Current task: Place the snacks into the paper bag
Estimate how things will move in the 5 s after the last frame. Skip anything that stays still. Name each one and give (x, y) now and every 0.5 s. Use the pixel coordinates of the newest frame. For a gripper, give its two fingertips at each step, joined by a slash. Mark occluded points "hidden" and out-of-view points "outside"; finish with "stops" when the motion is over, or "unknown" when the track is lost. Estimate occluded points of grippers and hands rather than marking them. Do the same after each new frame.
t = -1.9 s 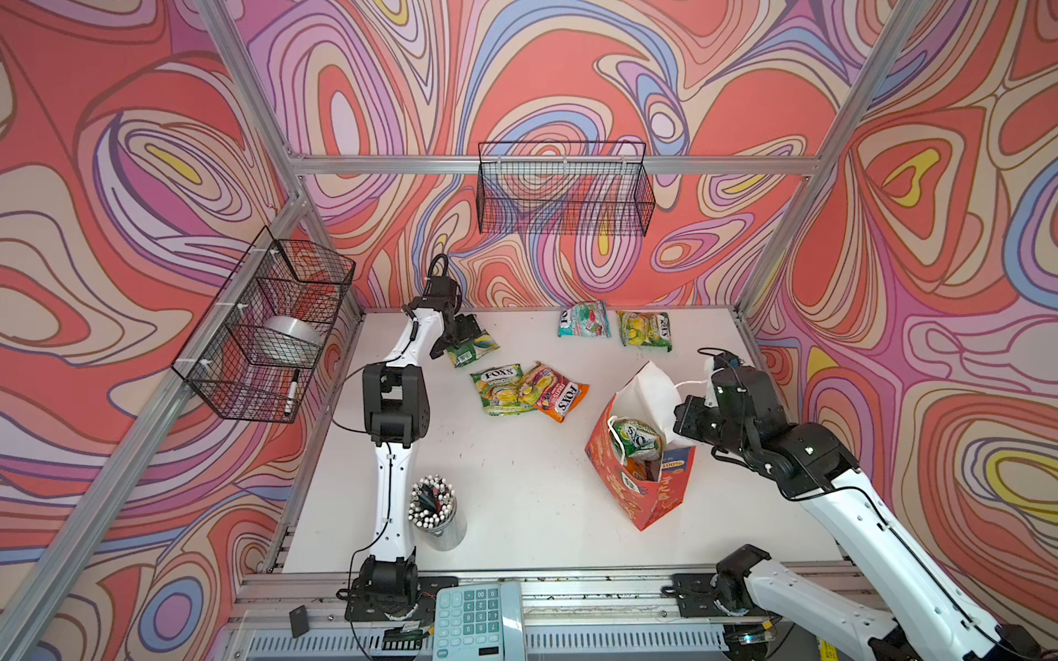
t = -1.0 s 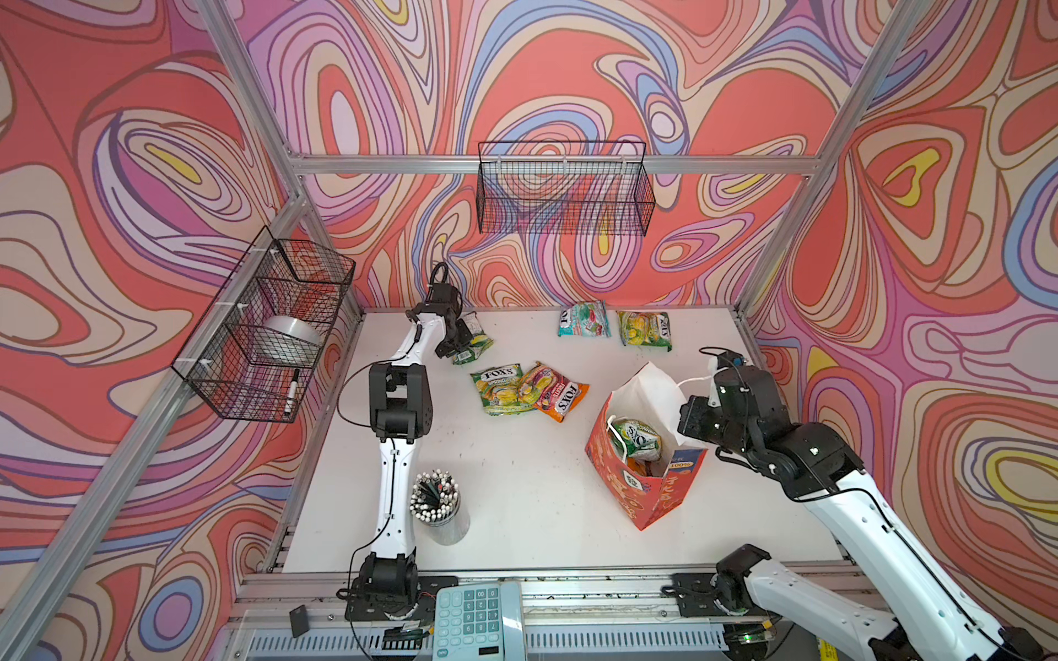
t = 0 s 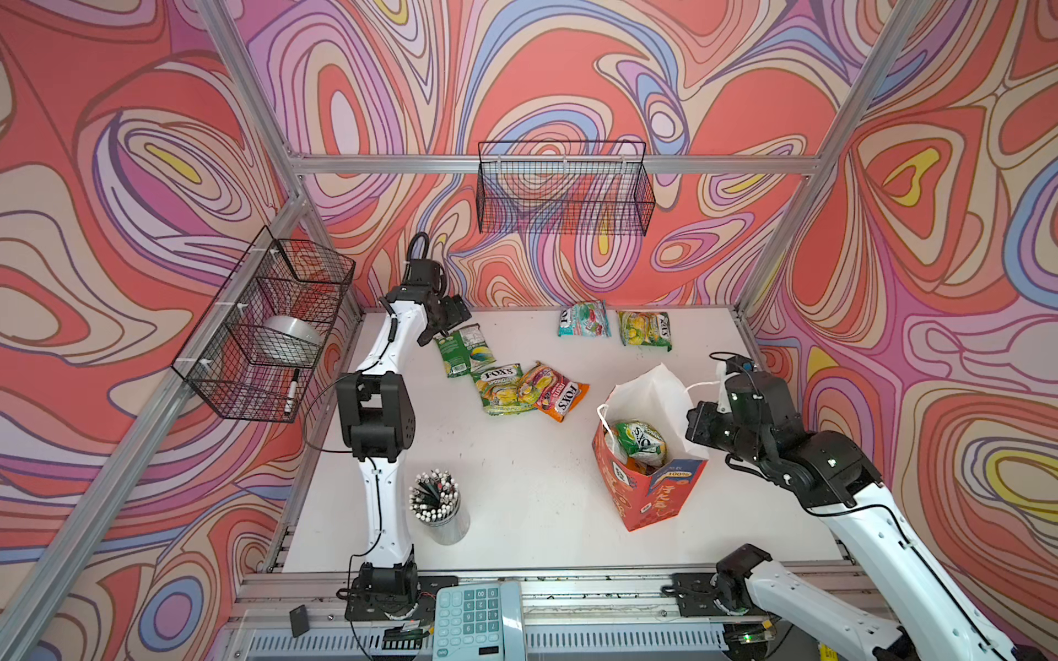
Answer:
green snack packet: (465, 349) (466, 353) (466, 351) (464, 350) (451, 335) (458, 309) (526, 329) (619, 374) (691, 400) stops
robot's left gripper: (433, 335)/(464, 316) (440, 352)/(471, 339) (446, 356)/(467, 346) (453, 350)/(455, 349) (436, 345)/(439, 343) (433, 299)/(436, 296) (504, 327)/(508, 326) (604, 376)/(608, 377) (673, 386)/(679, 388) (670, 381)/(676, 382) (650, 396)/(655, 398)

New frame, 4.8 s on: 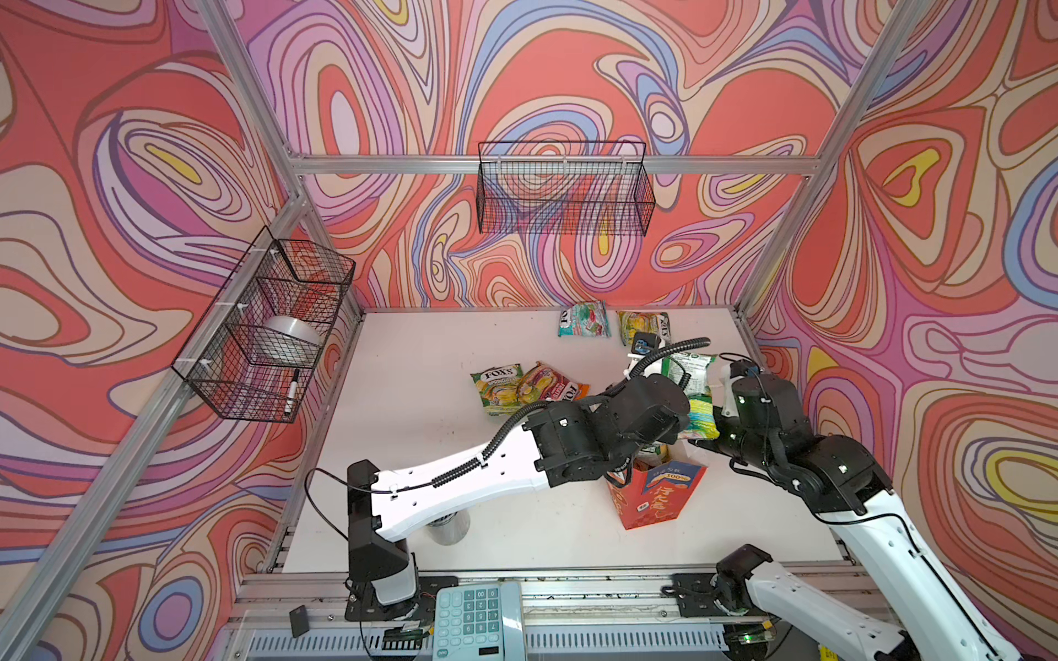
green snack packet: (688, 400) (675, 409) (665, 416) hidden (652, 440) (645, 440) stops
yellow-green Fox's candy packet: (501, 388) (501, 388) (501, 388) (501, 388) (501, 388) (501, 388) (501, 388) (504, 389) (506, 391) (507, 392) (523, 393)
robot's left gripper: (660, 390)/(665, 391) (640, 414)/(645, 416) (638, 422)/(653, 427) (637, 415)/(667, 424) (646, 401)/(702, 428) (587, 382)/(644, 408) (523, 394)/(574, 405) (503, 387)/(549, 383) (479, 377)/(517, 366) (477, 394)/(508, 384) (510, 389)/(519, 386)

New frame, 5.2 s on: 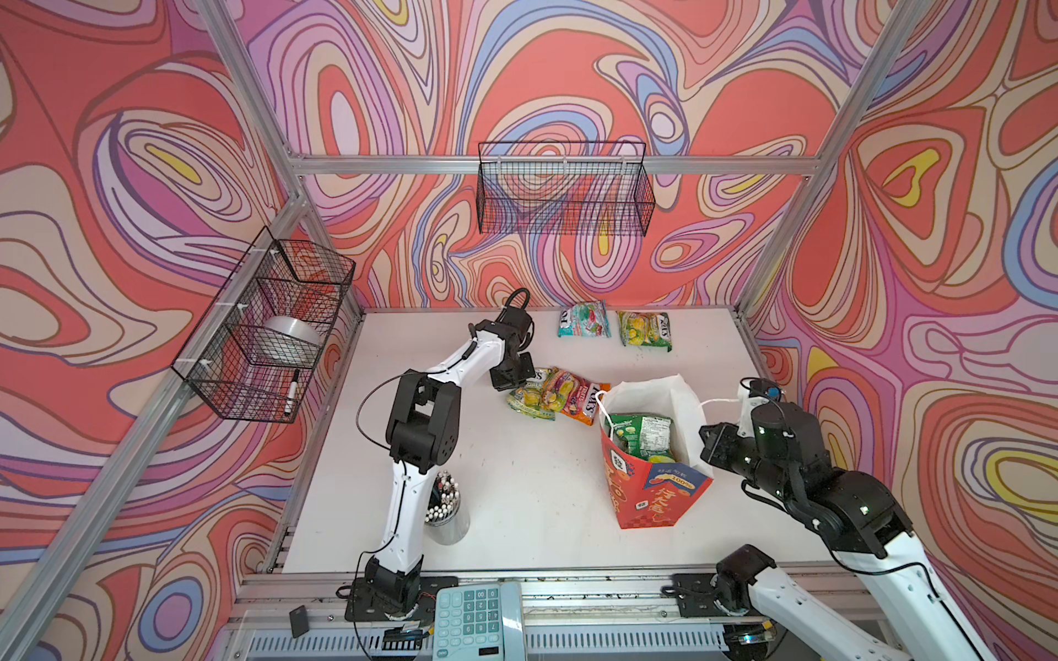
yellow-green Fox's candy packet: (531, 393) (516, 370) (539, 331) (625, 350) (667, 386) (674, 423) (670, 448) (663, 451) stops
robot's left gripper: (520, 385)/(521, 385) (506, 360)/(507, 360) (506, 317)/(508, 316) (604, 342)/(605, 342) (650, 373)/(651, 374) (659, 419)/(661, 420) (656, 434)/(657, 435) (646, 437)/(662, 441) (652, 408)/(677, 416) (665, 436)/(687, 447) (657, 426)/(686, 439)

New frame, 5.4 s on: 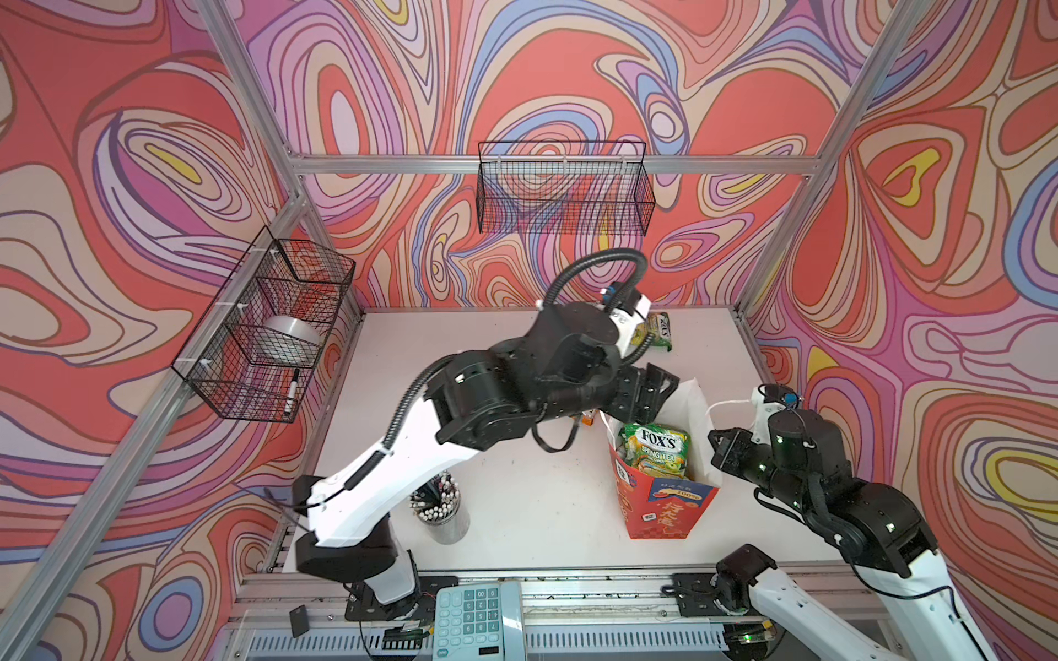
red paper bag: (663, 458) (663, 458) (663, 458) (637, 438) (579, 408) (504, 391) (497, 397) stops
yellow-green Fox's candy packet: (655, 449) (656, 450) (658, 451) (635, 429) (578, 400) (503, 384) (498, 392) stops
robot's left gripper: (628, 365)/(675, 384) (581, 424)/(631, 445) (611, 434)/(629, 439) (628, 434)/(629, 435) (536, 364)/(537, 364) (458, 369)/(459, 369) (464, 370)/(464, 370) (461, 380)/(462, 380) (462, 381)/(462, 380) (468, 381)/(469, 381) (472, 380)/(473, 380)
robot's right gripper: (710, 434)/(710, 434) (709, 432)/(709, 432) (707, 434)/(707, 434) (688, 425)/(688, 425) (621, 354)/(621, 354) (539, 346)/(539, 346) (515, 345)/(533, 352) (594, 312)/(628, 323) (597, 376)/(627, 393) (580, 384)/(607, 401) (574, 383)/(599, 396)

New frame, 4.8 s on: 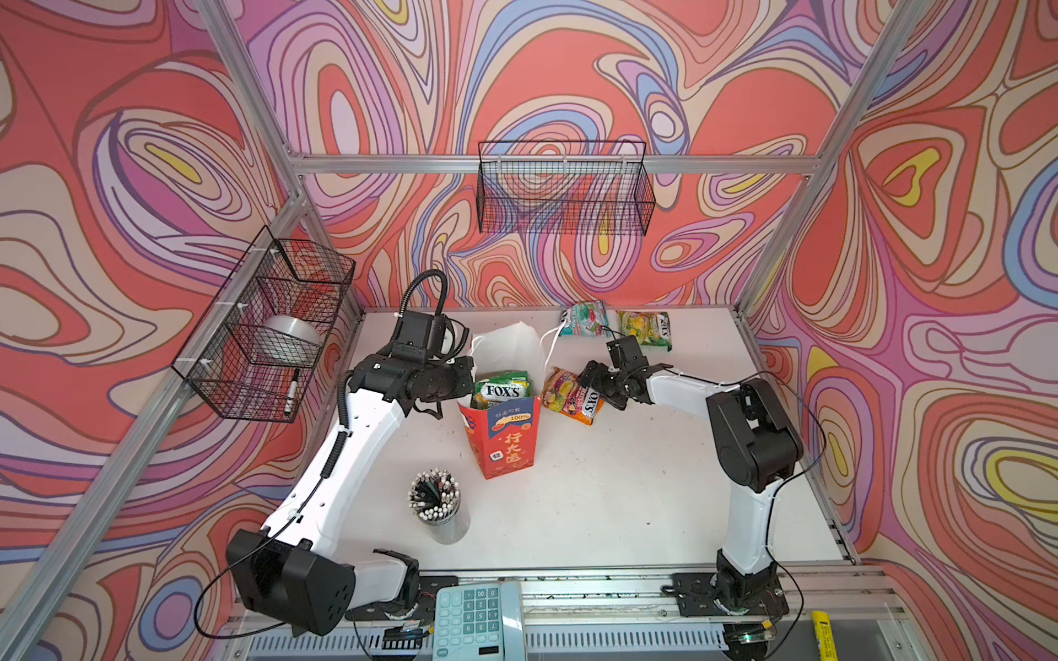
red paper bag: (503, 400) (506, 400) (513, 401) (523, 405) (529, 408) (529, 409) (529, 410) (529, 410) (529, 410) (524, 410) (519, 410)
yellow-green Fox's candy packet: (503, 397) (506, 397) (515, 399) (525, 403) (531, 405) (531, 407) (531, 408) (531, 410) hidden hidden hidden
orange Fox's candy packet: (572, 395) (570, 397) (575, 400) (602, 398) (611, 375) (574, 366) (542, 360) (537, 370) (533, 382) (527, 390) (521, 389)
robot's left gripper: (471, 381)/(471, 380) (474, 380)/(475, 380) (483, 381)/(484, 380) (493, 383)/(493, 383) (499, 386)/(500, 385) (500, 386)/(501, 386) (499, 385)/(499, 385) (498, 385)/(499, 385) (496, 385)/(497, 384) (488, 385)/(490, 385) (468, 384)/(493, 381)
robot's right gripper: (577, 380)/(601, 395) (571, 386)/(595, 398) (583, 397)/(587, 400) (625, 396)/(626, 397) (645, 349)/(647, 350) (574, 311)/(575, 311) (554, 347)/(555, 347) (543, 355)/(545, 355) (531, 360)/(550, 357) (521, 343)/(556, 338) (600, 297)/(644, 303)

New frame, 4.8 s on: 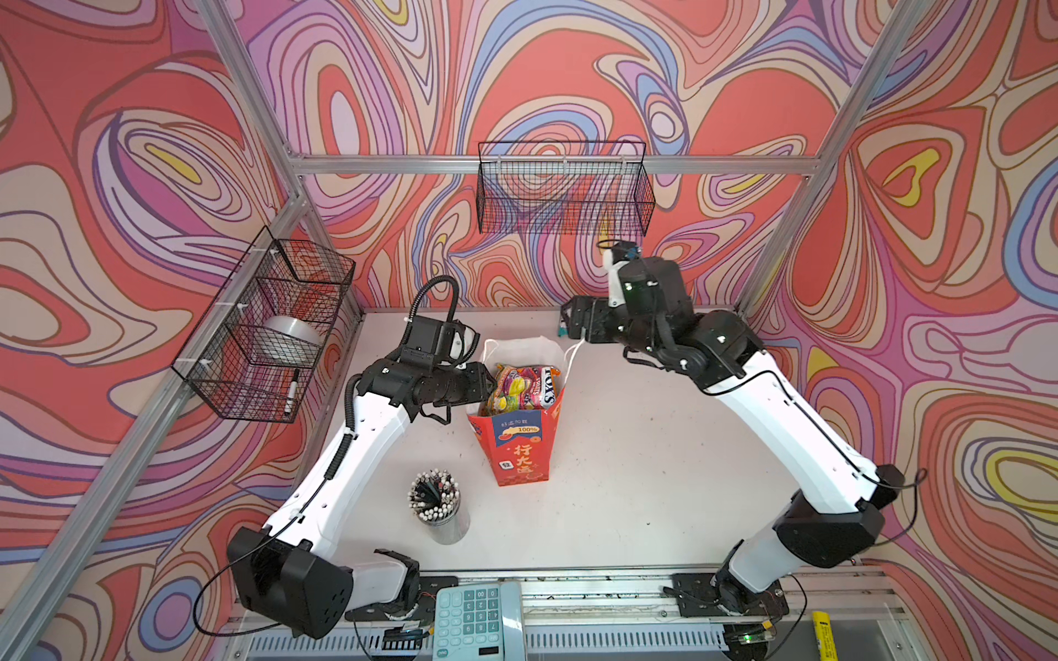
yellow-green Fox's candy packet: hidden (645, 329) (645, 329) (645, 329) (645, 329) (645, 329) (642, 330) (651, 355) (664, 347) (678, 316) (564, 324)
robot's left gripper: (478, 388)/(495, 385) (445, 379)/(473, 376) (456, 390)/(468, 389) (471, 394)/(471, 393) (476, 394)/(477, 394) stops
robot's right gripper: (563, 309)/(606, 310) (628, 301)/(669, 314) (652, 324)/(685, 345) (665, 338)/(691, 360) (657, 323)/(678, 343) (650, 326)/(669, 340) (648, 335)/(657, 340) (656, 361)/(659, 363) (688, 348)/(690, 351) (699, 326)/(702, 328) (595, 319)/(598, 320)

